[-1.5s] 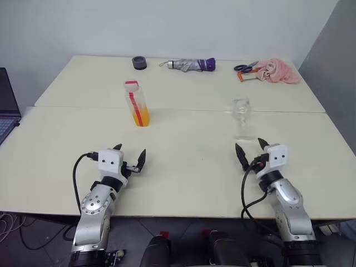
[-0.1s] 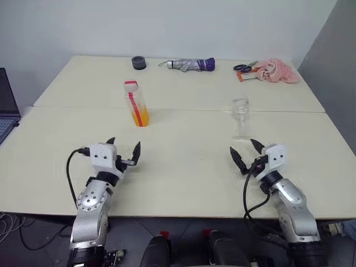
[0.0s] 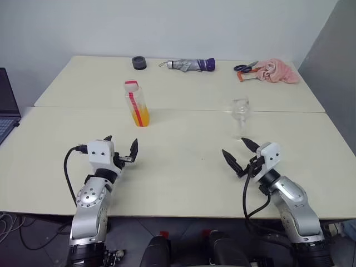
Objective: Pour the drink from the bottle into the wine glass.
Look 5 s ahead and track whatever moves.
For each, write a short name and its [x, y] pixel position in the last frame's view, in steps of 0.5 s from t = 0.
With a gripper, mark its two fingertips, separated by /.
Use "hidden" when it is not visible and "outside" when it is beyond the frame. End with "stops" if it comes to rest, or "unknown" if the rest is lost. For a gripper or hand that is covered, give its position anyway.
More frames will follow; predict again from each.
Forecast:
clear bottle of orange drink: [137, 105] [137, 105] [137, 105] [137, 105] [137, 105] [137, 105] [137, 105] [140, 105] [140, 107] [162, 113] [189, 142]
white bottle cap with red stripe: [131, 86] [131, 86] [131, 86] [131, 86] [132, 85] [132, 85] [132, 85] [135, 85] [136, 86] [156, 92] [189, 121]
left gripper: [112, 135]/[137, 138] [114, 124]/[139, 126] [116, 113]/[142, 114] [118, 102]/[145, 103] [120, 96]/[146, 96] [122, 92]/[149, 92] [125, 92]/[151, 92] [131, 89]/[148, 89] [131, 92]/[148, 92] [158, 95]/[172, 99] [198, 126]/[203, 136]
right gripper: [222, 149]/[241, 137] [213, 149]/[231, 135] [204, 149]/[220, 133] [193, 150]/[208, 132] [190, 151]/[204, 131] [188, 152]/[201, 130] [188, 151]/[201, 130] [189, 151]/[201, 129] [187, 150]/[201, 129] [191, 143]/[206, 122] [205, 142]/[222, 120]

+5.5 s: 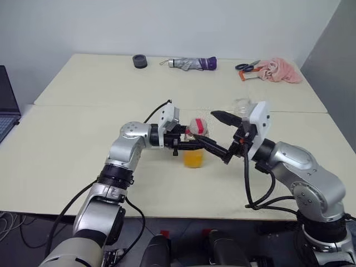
clear bottle of orange drink: [195, 146] [196, 147] [196, 148] [197, 145] [202, 140] [201, 139] [199, 140] [200, 137] [205, 136] [205, 135] [200, 136]
white bottle cap with red stripe: [198, 126] [200, 129] [200, 132] [201, 126] [204, 120] [204, 118] [201, 121] [203, 118] [207, 117] [208, 116] [202, 118]
left gripper: [203, 133]/[207, 145] [205, 135]/[209, 147] [206, 137]/[211, 150] [206, 132]/[210, 144] [210, 126]/[216, 137] [210, 125]/[216, 136] [209, 129]/[214, 140] [209, 125]/[215, 136] [214, 123]/[219, 135] [214, 122]/[219, 133] [209, 126]/[213, 137]
right gripper: [193, 135]/[210, 112] [184, 135]/[198, 115] [186, 136]/[191, 121] [195, 136]/[204, 111] [192, 122]/[214, 107] [192, 119]/[206, 110] [192, 129]/[196, 113] [201, 126]/[217, 103] [191, 125]/[215, 106] [192, 117]/[212, 106] [190, 120]/[205, 111]

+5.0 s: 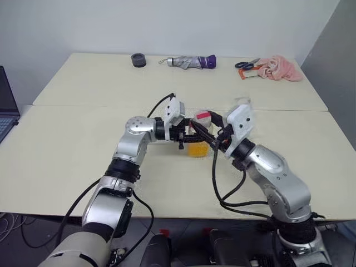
clear bottle of orange drink: [200, 136] [197, 139] [196, 140] stops
left gripper: [209, 126]/[213, 137] [205, 129]/[209, 141] [203, 131]/[207, 143] [202, 132]/[206, 144] [202, 130]/[207, 142] stops
right gripper: [190, 120]/[205, 111] [187, 126]/[201, 109] [186, 127]/[203, 104] [186, 125]/[205, 101] [191, 124]/[211, 101] [198, 127]/[217, 105] [194, 138]/[212, 113] [186, 128]/[204, 101] [189, 126]/[206, 102] [191, 127]/[209, 104] [189, 130]/[206, 106]

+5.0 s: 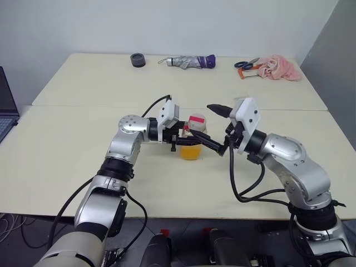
clear bottle of orange drink: [193, 140] [193, 140] [193, 140] [193, 140] [193, 139] [194, 139] [195, 139] [195, 139] [195, 139] [191, 136] [177, 127]
white bottle cap with red stripe: [197, 122] [197, 122] [197, 122] [197, 121] [197, 121] [197, 120] [199, 119] [199, 118] [206, 111] [249, 140] [274, 161]
left gripper: [202, 129]/[206, 141] [202, 129]/[206, 141] [202, 129]/[206, 141] [202, 129]/[206, 141] [202, 129]/[207, 140] [203, 127]/[208, 139] [205, 127]/[210, 139] [205, 127]/[211, 139] [205, 128]/[210, 140] [200, 125]/[205, 136] [184, 114]/[191, 123]
right gripper: [189, 130]/[206, 106] [192, 127]/[210, 103] [194, 129]/[212, 106] [195, 131]/[212, 108] [195, 137]/[211, 112] [199, 137]/[213, 112] [192, 126]/[206, 103] [191, 122]/[200, 107] [197, 115]/[205, 101] [240, 141]/[250, 132] [259, 158]/[279, 148]

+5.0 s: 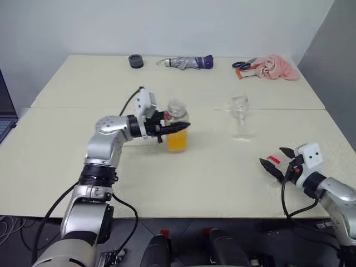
clear bottle of orange drink: [177, 127] [135, 112] [117, 111] [115, 112] [113, 113] [113, 113] [110, 114] stops
clear wine glass: [240, 116] [242, 117] [245, 117] [244, 117] [244, 116] [244, 116] [241, 115] [239, 113] [236, 112] [234, 105] [233, 107]
left gripper: [184, 114]/[191, 123] [131, 98]/[146, 102] [110, 98]/[126, 100] [106, 108]/[128, 110] [101, 118]/[127, 120] [111, 141]/[132, 151] [159, 142]/[168, 165] [164, 141]/[172, 165] [169, 140]/[176, 164] [173, 140]/[180, 164] [169, 138]/[176, 161]
right gripper: [259, 158]/[279, 148] [200, 146]/[214, 123] [169, 138]/[181, 115] [171, 143]/[183, 120] [174, 150]/[186, 126] [201, 140]/[218, 123] [240, 112]/[250, 108] [240, 118]/[248, 113] [240, 123]/[245, 118] [235, 124]/[239, 119] [229, 125]/[233, 121]

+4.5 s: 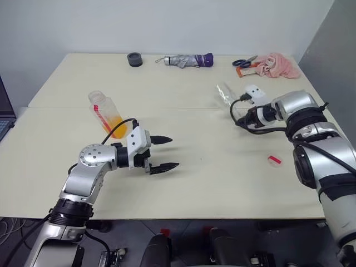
clear wine glass: [234, 105] [233, 107] [231, 109] [228, 110] [196, 113] [192, 118] [192, 118] [191, 118] [174, 118] [173, 121] [174, 121]
left gripper: [173, 140]/[180, 164] [169, 138]/[176, 161] [165, 136]/[173, 159] [160, 133]/[170, 154] [150, 126]/[163, 144] [148, 123]/[162, 142] [150, 124]/[164, 144] [147, 127]/[161, 146] [144, 127]/[159, 146] [142, 126]/[158, 144] [145, 124]/[161, 141]
right gripper: [235, 124]/[239, 119] [229, 125]/[233, 121] [222, 126]/[227, 123] [213, 125]/[219, 123] [185, 128]/[191, 125] [182, 132]/[189, 129] [178, 137]/[196, 127] [181, 126]/[192, 126] [167, 126]/[177, 126] [160, 132]/[180, 124] [172, 142]/[189, 130]

